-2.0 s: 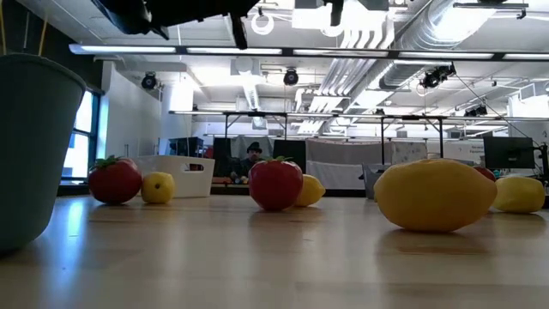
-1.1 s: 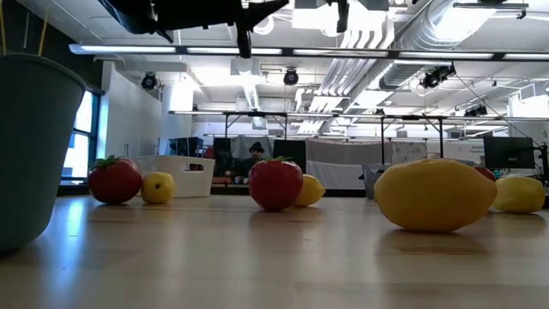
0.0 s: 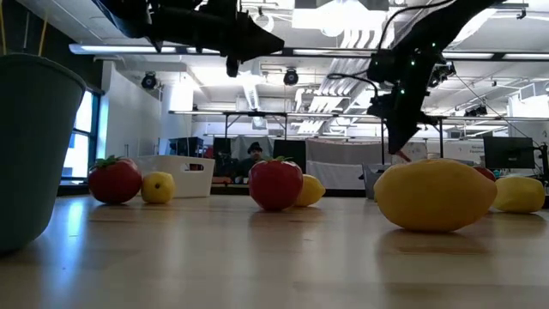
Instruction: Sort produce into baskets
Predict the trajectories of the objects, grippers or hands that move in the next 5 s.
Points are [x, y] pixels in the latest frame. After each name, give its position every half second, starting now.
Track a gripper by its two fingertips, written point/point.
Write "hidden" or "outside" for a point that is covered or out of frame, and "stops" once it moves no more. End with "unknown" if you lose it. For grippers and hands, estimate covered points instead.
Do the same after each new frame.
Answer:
slender reddish carrot: [402, 155] [423, 162] hidden hidden hidden hidden hidden hidden hidden hidden hidden
robot's left gripper: [283, 46]/[283, 45] [277, 46]/[278, 45] [272, 61]/[272, 60] [273, 57]/[274, 56] [269, 69]/[270, 68] [267, 73]/[267, 72] [264, 76]/[265, 76] [262, 83]/[263, 82] [261, 85]/[262, 85] [257, 94]/[257, 93] [264, 81]/[264, 80]
robot's right gripper: [393, 154]/[394, 154] [415, 161]/[415, 161] [411, 175]/[411, 175] [410, 172]/[420, 173] [395, 103]/[406, 106] [415, 66]/[418, 67] [480, 71]/[508, 72] outside outside outside [447, 94]/[448, 94]

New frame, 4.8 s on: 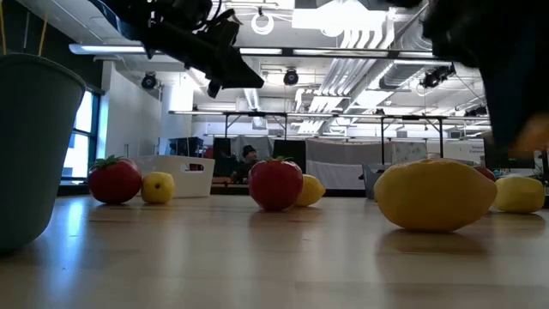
small orange carrot: [532, 136] [423, 76] [409, 112] hidden hidden hidden hidden hidden hidden hidden hidden
robot's left gripper: [262, 85]/[263, 84] [258, 96]/[259, 95] [256, 102]/[256, 101] [256, 102]/[256, 101] [258, 100]/[259, 100] [261, 97]/[262, 96] [266, 89]/[267, 88] [272, 68]/[273, 67] [273, 49]/[274, 47] [257, 46]/[257, 44] [277, 31]/[280, 21]
robot's right gripper: [508, 154]/[511, 155] [417, 82]/[417, 82] [402, 111]/[403, 111] [409, 156]/[409, 156] [410, 169]/[410, 169] [399, 169]/[399, 169] [393, 166]/[399, 167] [383, 120]/[385, 121] [353, 86]/[353, 86] [368, 113]/[368, 113] [406, 113]/[406, 113]

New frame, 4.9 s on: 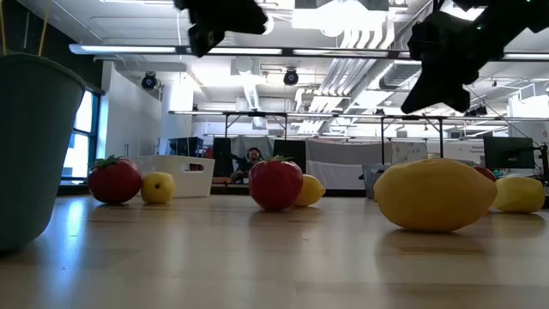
large yellow lemon: [435, 195] [435, 195] [435, 195] [435, 195] [435, 195] [435, 195] [412, 193] [364, 192] [343, 193] [344, 189] [360, 188]
robot's left gripper: [265, 32]/[266, 25] [355, 53]/[371, 21] [433, 102]/[480, 54] [413, 137]/[450, 117] [396, 147]/[427, 130] [405, 160]/[438, 145] [415, 168]/[442, 166] [410, 199]/[433, 205] [396, 185]/[429, 173] [339, 152]/[400, 118] [312, 178]/[374, 159]
robot's right gripper: [403, 113]/[403, 113] [414, 113]/[414, 113] [423, 112]/[423, 112] [428, 112]/[428, 112] stops

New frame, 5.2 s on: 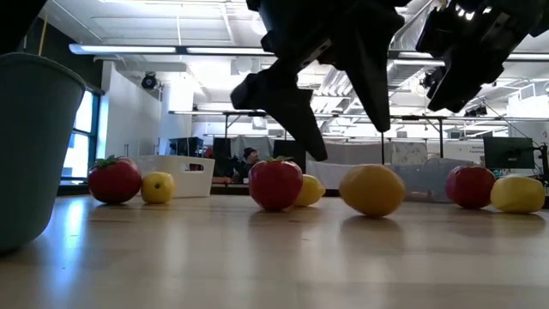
large yellow lemon: [371, 191] [367, 191] [362, 191] [354, 177] [344, 160] [311, 108] [262, 33] [254, 10] [252, 2] hidden hidden
robot's left gripper: [323, 159]/[379, 135] [371, 145]/[373, 144] [344, 103]/[344, 103] [309, 49]/[309, 49] [320, 22]/[320, 22] [313, 1]/[313, 1] outside [237, 1]/outside [239, 16]/outside [245, 1]/outside outside
robot's right gripper: [432, 111]/[432, 111] [424, 111]/[426, 131] [404, 135]/[389, 146] [364, 180]/[358, 180] [374, 206]/[368, 207] [301, 107]/[307, 122] [255, 38]/[265, 55] [243, 1]/[252, 20] outside/[250, 17] outside/[245, 4] outside

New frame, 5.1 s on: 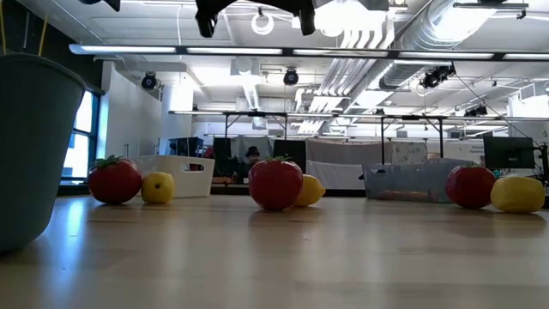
large yellow lemon: hidden hidden hidden hidden [19, 22] [34, 28] hidden hidden hidden hidden hidden
robot's left gripper: outside outside outside outside [32, 63]/[7, 4] [71, 76]/[60, 10] [92, 53]/outside outside outside outside [274, 26]/[274, 25]
robot's right gripper: outside outside/[247, 15] [262, 36]/[273, 62] [270, 52]/[273, 59] [277, 63]/[277, 63] [280, 64]/[280, 64] [280, 64]/[280, 64] [288, 74]/[288, 74] [330, 118]/[330, 118] [403, 119]/[403, 119] [436, 135]/[436, 135]

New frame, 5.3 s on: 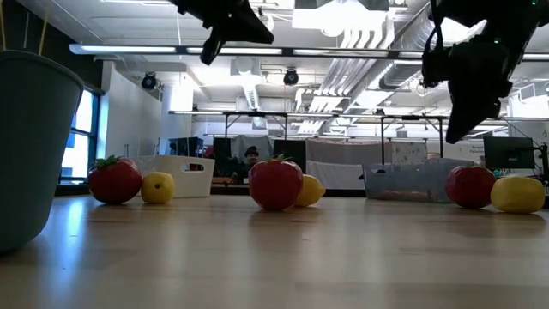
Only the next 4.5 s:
pale yellow lemon: [517, 194] [517, 194] [517, 194] [517, 194] [504, 187] [445, 138] [385, 89] [333, 43] [327, 37] [327, 27]
robot's left gripper: [273, 41]/[273, 41] [306, 60]/[306, 60] [308, 81]/[308, 81] [310, 78]/[310, 78] [309, 79]/[309, 79] [313, 69]/[313, 69] [310, 30]/[310, 30] [313, 24]/[311, 10] [317, 27]/[313, 0] [313, 25]/outside
robot's right gripper: [449, 143]/[450, 144] [483, 153]/[495, 159] [491, 163]/[535, 168] [492, 187]/[545, 185] [486, 206]/[537, 202] [508, 194]/[537, 194] [392, 102]/[407, 112] [322, 40]/[330, 52] [320, 37]/[326, 50] [320, 28]/[326, 43]

